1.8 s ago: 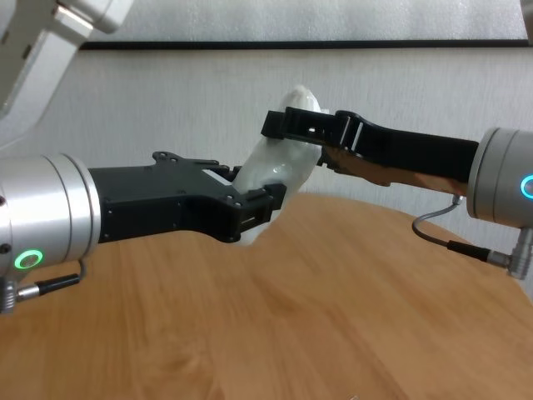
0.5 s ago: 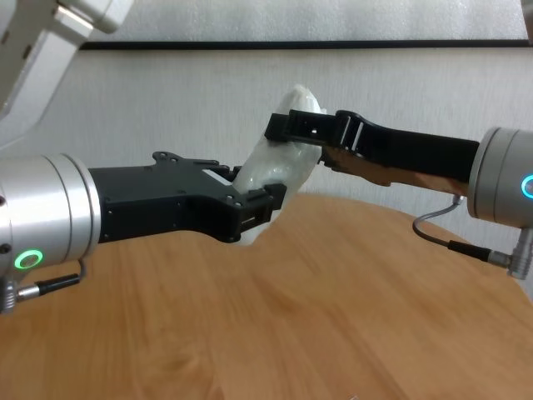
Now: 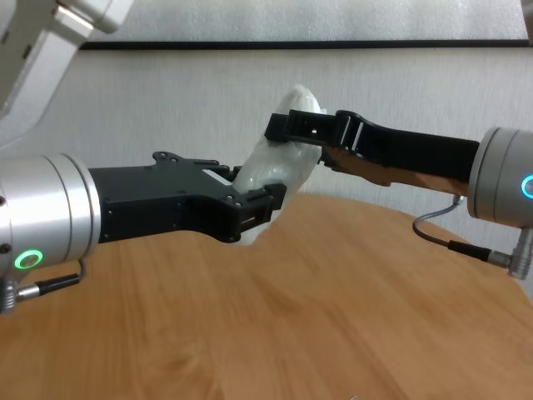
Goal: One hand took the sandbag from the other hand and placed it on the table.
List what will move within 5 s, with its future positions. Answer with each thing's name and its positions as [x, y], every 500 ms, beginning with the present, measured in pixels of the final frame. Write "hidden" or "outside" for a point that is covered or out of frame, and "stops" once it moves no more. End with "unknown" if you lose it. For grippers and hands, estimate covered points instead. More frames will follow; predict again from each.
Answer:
white plastic-wrapped sandbag: [277, 165] [277, 163] [277, 163] [274, 168] [278, 171] [281, 170] [281, 171] [281, 168] [288, 172] [302, 170] [318, 179]
robot's left gripper: [261, 186] [260, 186] [260, 186] [262, 185] [261, 185] [261, 186] [261, 186] [260, 186] [251, 164] [208, 151] [181, 158]
robot's right gripper: [299, 143] [298, 141] [297, 140] [293, 142] [296, 145] [301, 146] [301, 146] [301, 144] [308, 150] [320, 147] [335, 150]

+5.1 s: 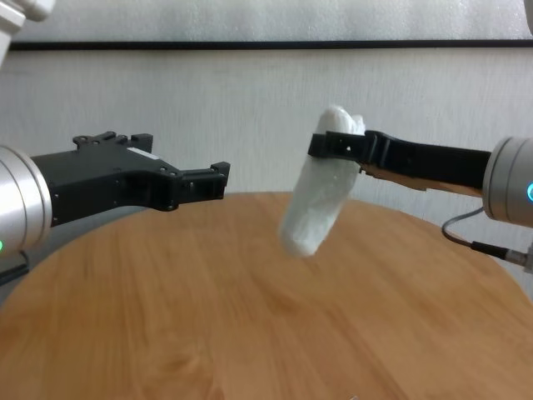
white plastic-wrapped sandbag: [321, 181] [340, 187] [372, 192] [402, 203] [421, 218] [431, 226] [443, 240] [454, 254] [454, 255] [454, 255] [452, 267]
robot's right gripper: [337, 155] [351, 161] [383, 164] [409, 178] [432, 191] [440, 200] [450, 212] [462, 230] stops

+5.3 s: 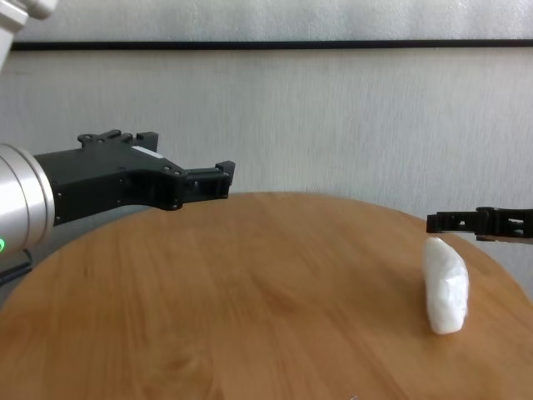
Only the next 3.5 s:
robot's right gripper: [461, 229] [462, 229] [462, 230] [446, 205] [396, 173] [354, 158] [334, 149] [336, 148]

